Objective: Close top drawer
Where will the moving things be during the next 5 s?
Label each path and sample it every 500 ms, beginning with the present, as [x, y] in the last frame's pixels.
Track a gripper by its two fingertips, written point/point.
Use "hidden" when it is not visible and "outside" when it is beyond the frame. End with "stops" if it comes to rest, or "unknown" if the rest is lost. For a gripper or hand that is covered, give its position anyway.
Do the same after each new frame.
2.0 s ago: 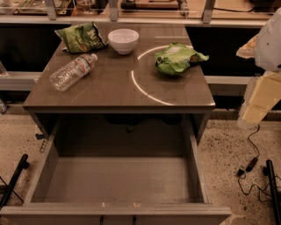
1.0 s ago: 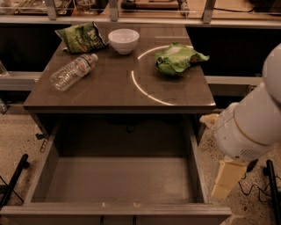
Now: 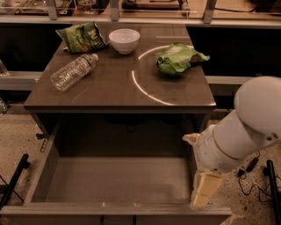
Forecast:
grey drawer with black handle: [122, 169] [122, 169] [122, 169] [122, 169] [122, 169] [122, 169] [122, 169] [122, 169] [122, 167] [122, 164] [122, 161]
robot gripper with yellow fingers: [184, 138]/[196, 207] [175, 143]/[186, 209] [173, 146]/[181, 213] [169, 147]/[179, 213] [163, 151]/[177, 214] [163, 157]/[179, 222] [162, 165]/[177, 223] [162, 171]/[174, 223] [161, 169]/[173, 220] [162, 165]/[172, 214] [163, 159]/[171, 207]

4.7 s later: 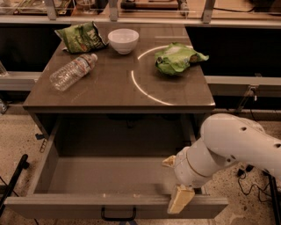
grey drawer with black handle: [122, 163] [122, 159] [122, 153] [122, 153] [122, 153] [122, 154] [122, 155] [122, 155] [122, 152] [122, 146] [122, 138]
robot gripper with yellow fingers: [163, 163]/[172, 212] [163, 155]/[170, 204] [162, 143]/[167, 193] [166, 144]/[172, 192] [171, 145]/[176, 191] [180, 169]/[184, 200] [191, 200]/[192, 205] [177, 199]/[178, 204] [165, 193]/[166, 199] [158, 182]/[159, 188] [156, 168]/[157, 173]

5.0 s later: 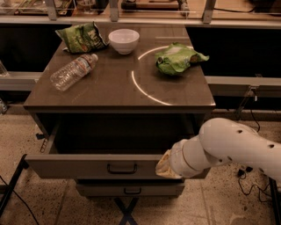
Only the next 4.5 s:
grey drawer with black handle: [122, 138] [123, 128] [123, 124] [123, 124] [123, 124] [123, 122] stops
robot gripper with yellow fingers: [156, 168]/[157, 173] [157, 156]/[158, 161] [157, 150]/[158, 155] [156, 150]/[156, 154] [153, 148]/[153, 152] [153, 147]/[153, 150] [155, 147]/[155, 151] [155, 148]/[155, 152] [157, 151]/[157, 154] [160, 154]/[160, 157]

